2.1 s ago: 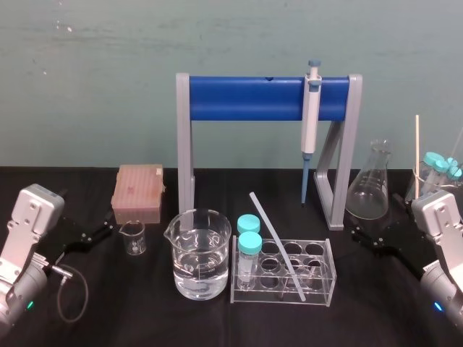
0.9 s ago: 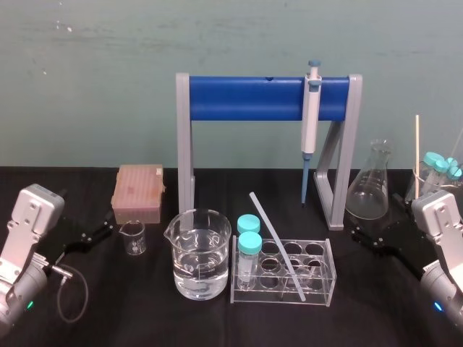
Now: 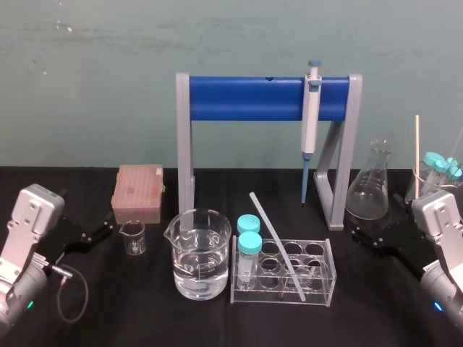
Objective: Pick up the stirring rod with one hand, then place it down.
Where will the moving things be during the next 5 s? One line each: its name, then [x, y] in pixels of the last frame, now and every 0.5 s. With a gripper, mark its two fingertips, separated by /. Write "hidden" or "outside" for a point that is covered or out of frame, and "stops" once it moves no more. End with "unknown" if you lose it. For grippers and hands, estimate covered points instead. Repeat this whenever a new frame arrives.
translucent white stirring rod: [279, 247] [279, 247] [279, 247] [279, 247] [279, 247] [279, 247] [279, 247] [279, 247] [280, 236] [284, 218] [297, 181]
robot's right gripper: [351, 217]/[391, 197] [351, 210]/[391, 190] [313, 167]/[347, 153] [250, 192]/[278, 166] [238, 215]/[264, 190] [234, 219]/[260, 194] [236, 217]/[259, 195] [243, 211]/[254, 200] [250, 207]/[252, 204] [258, 181]/[261, 179] [289, 112]/[291, 110]

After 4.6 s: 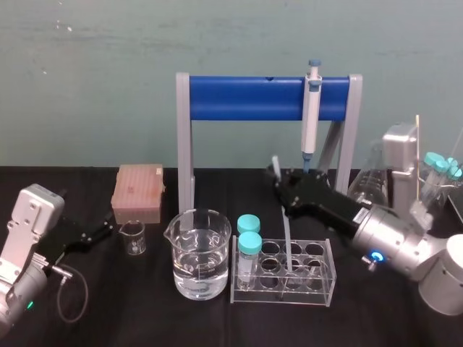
translucent white stirring rod: [284, 214] [300, 173] [313, 140] [314, 142] [314, 144] [313, 147] [313, 150] [311, 157] [309, 173] [306, 189] [300, 205]
robot's right gripper: [263, 173]/[266, 170] [295, 100]/[298, 98] [302, 90]/[305, 88] [303, 92]/[306, 90] [302, 94]/[304, 92] [301, 96]/[304, 94] [300, 100]/[303, 97] [299, 102]/[302, 99] [299, 114]/[301, 112] [293, 147]/[295, 144] [283, 168]/[285, 165]

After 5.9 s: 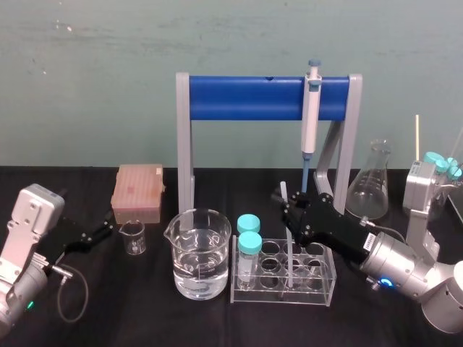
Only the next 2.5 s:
translucent white stirring rod: [288, 235] [287, 236] [284, 241] [279, 247] stops
robot's right gripper: [270, 196]/[272, 193] [268, 200]/[270, 197] [264, 201]/[271, 192] [258, 207]/[275, 185] [310, 159]/[344, 143] [362, 191]/[402, 189]

